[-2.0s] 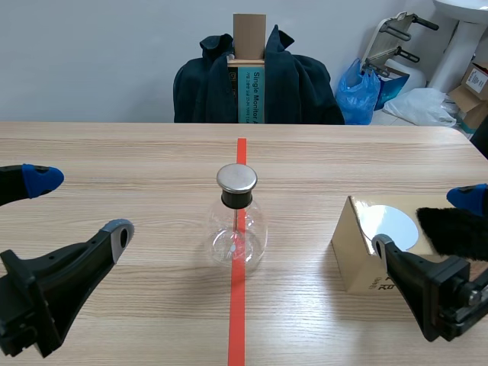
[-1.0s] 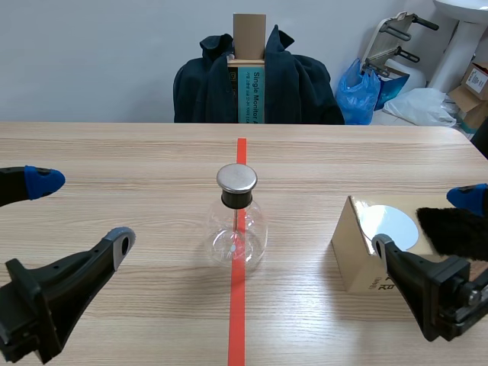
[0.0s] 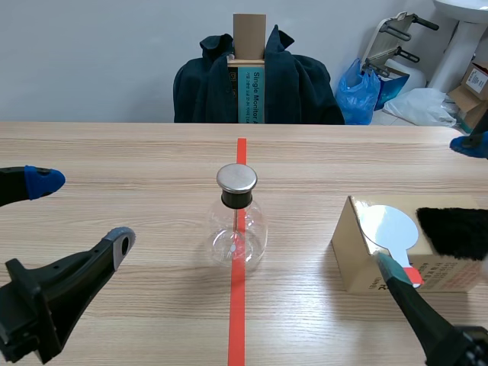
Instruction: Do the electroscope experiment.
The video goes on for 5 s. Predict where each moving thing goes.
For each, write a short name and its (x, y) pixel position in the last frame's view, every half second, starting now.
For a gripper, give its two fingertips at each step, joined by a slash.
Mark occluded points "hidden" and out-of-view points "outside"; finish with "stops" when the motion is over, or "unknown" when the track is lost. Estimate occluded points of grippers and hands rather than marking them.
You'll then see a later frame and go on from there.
white round paddle with red-taped handle: (392, 239) (392, 239) (392, 239) (392, 239) (392, 239) (392, 238) (392, 238) (392, 238) (393, 237) (399, 224) (444, 142)
robot's left gripper: (56, 181)/(119, 227) (56, 181)/(119, 227) (56, 181)/(119, 227) (56, 181)/(119, 227) (56, 181)/(119, 227) (55, 181)/(119, 227) (56, 181)/(119, 227) (56, 181)/(119, 227) (56, 181)/(119, 227) (66, 191)/(106, 220) (72, 227)/(72, 227)
robot's right gripper: (382, 260)/(453, 156) outside/(486, 287) (413, 363)/(447, 305) (405, 304)/(446, 252) (396, 274)/(443, 224) (391, 288)/(437, 237) (386, 291)/(425, 239) (391, 278)/(412, 249) (400, 265)/(401, 264) (405, 260)/(406, 259) (457, 179)/(458, 178)

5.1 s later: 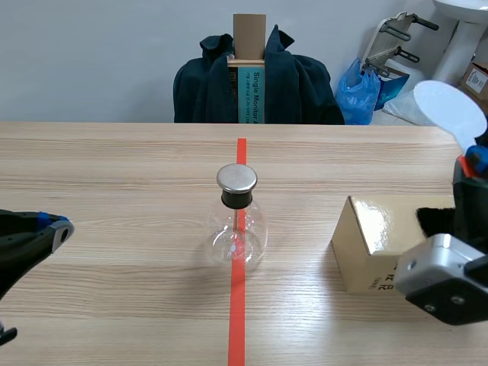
white round paddle with red-taped handle: (454, 122) (460, 48) (454, 1) (430, 0) (344, 25) (267, 118) (253, 161) (268, 170) (282, 167) (268, 173) (249, 181)
robot's left gripper: (61, 223)/(61, 223) (70, 238)/(70, 238) (160, 256)/(160, 256) (171, 251)/(171, 251) (188, 246)/(188, 246) stops
robot's right gripper: (467, 158)/(468, 157) outside (462, 3)/(465, 1) outside (354, 52)/(356, 51) (278, 157)/(279, 156) (273, 196)/(273, 194) (285, 194)/(286, 193) (306, 188)/(306, 187) (277, 201)/(277, 200) (270, 205)/(270, 204)

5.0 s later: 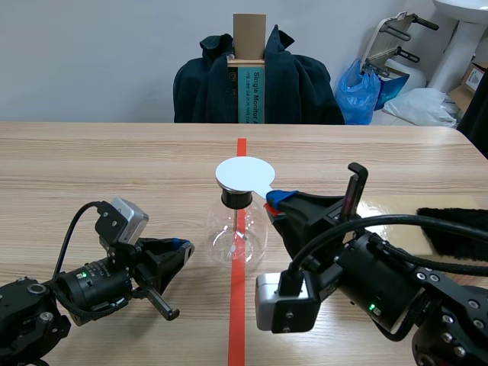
white round paddle with red-taped handle: (249, 181) (275, 171) (300, 163) (276, 169) (253, 175) (281, 158) (336, 126) (394, 72) hidden hidden hidden
robot's left gripper: (187, 245)/(187, 245) (187, 245)/(187, 245) (187, 245)/(187, 245) (176, 240)/(176, 240) (162, 248)/(162, 248) (137, 244)/(137, 244) (79, 253)/(110, 307) (28, 215)/(36, 281) (22, 207)/(31, 273) (23, 208)/(36, 270) (22, 207)/(46, 263)
robot's right gripper: (270, 205)/(270, 204) (293, 194)/(294, 193) (310, 187)/(311, 186) (284, 190)/(284, 189) (269, 202)/(269, 201) (292, 189)/(292, 188) (336, 170)/(337, 169) outside outside outside outside

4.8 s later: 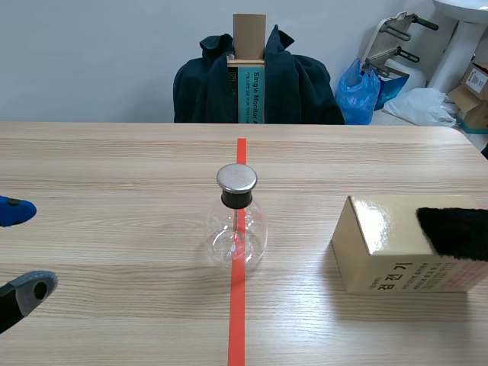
white round paddle with red-taped handle: hidden (485, 264) (462, 265) (471, 251) (452, 254) (486, 252) (455, 249) (486, 243) (464, 244) (464, 244) hidden
robot's left gripper: (25, 210)/(44, 269) (24, 210)/(48, 267) (24, 210)/(47, 267) (24, 210)/(48, 267) (22, 209)/(49, 265) (22, 209)/(50, 264) (22, 209)/(50, 264) (20, 207)/(50, 262) (20, 207)/(50, 262) (20, 207)/(51, 261) (29, 223)/(39, 238)
robot's right gripper: outside outside outside outside (473, 291)/(474, 290) outside (472, 287)/(472, 286) outside (478, 280)/(478, 280) (480, 276)/(480, 275) outside

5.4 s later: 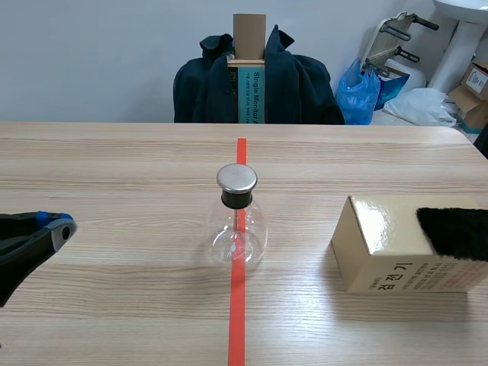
white round paddle with red-taped handle: hidden hidden hidden hidden hidden (285, 121) (254, 156) (255, 161) (264, 159) (285, 152) (283, 157)
robot's left gripper: (64, 221)/(64, 221) (111, 236)/(111, 236) (164, 231)/(164, 231) (177, 230)/(177, 230) stops
robot's right gripper: outside outside outside outside (329, 50)/(329, 49) (296, 143)/(296, 142) (268, 186)/(268, 185) (257, 192)/(257, 191) (268, 192)/(268, 191) (302, 172)/(302, 171) (295, 181)/(295, 180)

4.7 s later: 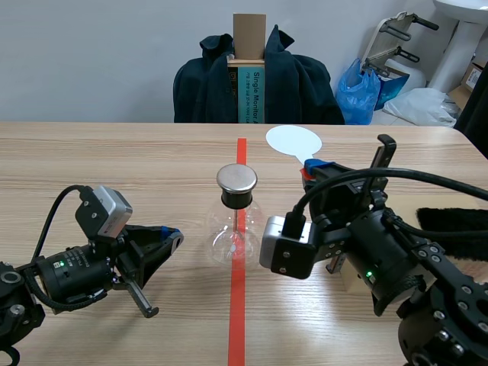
white round paddle with red-taped handle: (297, 147) (268, 162) (248, 170) (257, 172) (286, 164) (288, 163) (261, 170) (246, 174) stops
robot's right gripper: (306, 171)/(307, 170) (280, 188)/(280, 187) (260, 197)/(260, 196) (266, 201)/(266, 200) (305, 183)/(305, 182) (300, 184)/(301, 183) (266, 198)/(266, 197) stops

